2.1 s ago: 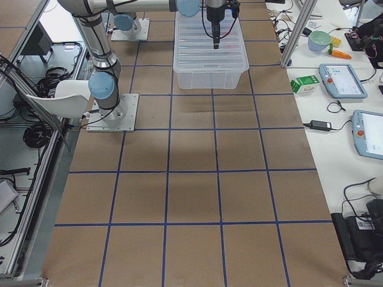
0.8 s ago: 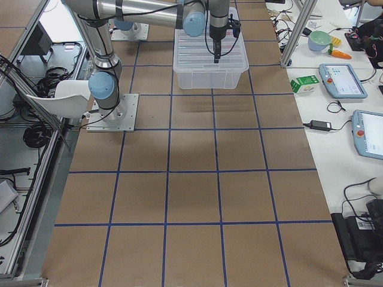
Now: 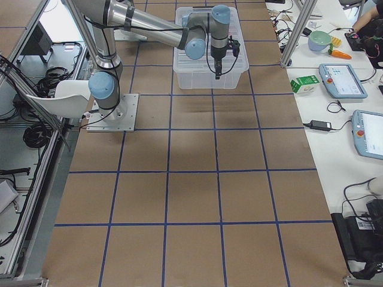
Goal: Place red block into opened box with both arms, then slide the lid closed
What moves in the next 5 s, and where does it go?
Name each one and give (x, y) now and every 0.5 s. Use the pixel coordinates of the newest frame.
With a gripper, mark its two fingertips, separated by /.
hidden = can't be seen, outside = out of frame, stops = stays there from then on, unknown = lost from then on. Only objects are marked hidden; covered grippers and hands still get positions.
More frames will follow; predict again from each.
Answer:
clear ribbed plastic lid: (209, 38) (210, 41) (211, 43) (211, 45) (211, 48) (211, 51) (211, 54) (211, 57) (210, 60) stops
robot's left gripper: outside outside outside outside/(210, 1) (209, 4)/(209, 10) (209, 8)/(209, 14) (209, 11)/(209, 17) (209, 14)/(209, 20) (208, 18)/(208, 21) (210, 14)/(209, 17) (209, 4)/(209, 6)
robot's right gripper: (217, 67)/(218, 78) (219, 72)/(219, 84) (221, 78)/(221, 91) (221, 80)/(222, 92) (221, 83)/(222, 96) (221, 86)/(222, 99) (221, 89)/(222, 102) (219, 94)/(222, 108) (219, 97)/(222, 111) (218, 98)/(222, 113) (219, 93)/(222, 107)

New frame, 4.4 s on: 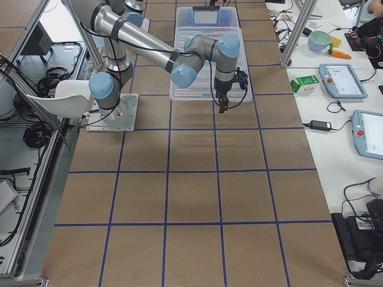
robot's left gripper: (209, 15)/(209, 18) (209, 6)/(209, 8) outside outside (208, 0)/(208, 3) (208, 10)/(208, 13) (208, 17)/(207, 20) (206, 25)/(206, 28) (204, 31)/(204, 34) (204, 36)/(203, 39) (203, 37)/(203, 40)
robot's right gripper: (218, 98)/(222, 113) (219, 95)/(222, 109) (216, 70)/(219, 85) (214, 55)/(215, 69) (214, 39)/(213, 51) (215, 38)/(214, 49) (214, 36)/(213, 47) (215, 30)/(214, 42) (215, 19)/(215, 30) (225, 31)/(226, 43) (208, 34)/(209, 45)

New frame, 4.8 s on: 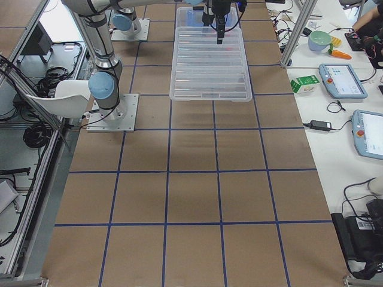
clear ribbed plastic lid: (210, 62) (210, 62) (210, 62) (210, 62) (210, 62) (210, 62) (210, 62) (210, 62) (210, 59) (211, 54) (211, 49)
robot's left gripper: (203, 37)/(203, 40) (204, 33)/(204, 39) (208, 20)/(208, 27) outside/(207, 7) outside outside outside stops
robot's right gripper: (215, 32)/(216, 44) (202, 38)/(202, 50) (202, 40)/(202, 51) (201, 41)/(201, 53) (203, 39)/(203, 51) (208, 44)/(209, 56) (213, 74)/(215, 88) (211, 99)/(215, 113) (210, 105)/(214, 119) (211, 100)/(214, 113) (213, 87)/(215, 100)

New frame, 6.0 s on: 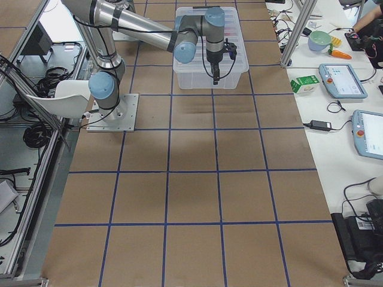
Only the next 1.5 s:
robot's right gripper: (214, 72)/(216, 84) (213, 58)/(215, 70) (206, 42)/(206, 54) (207, 39)/(208, 51)

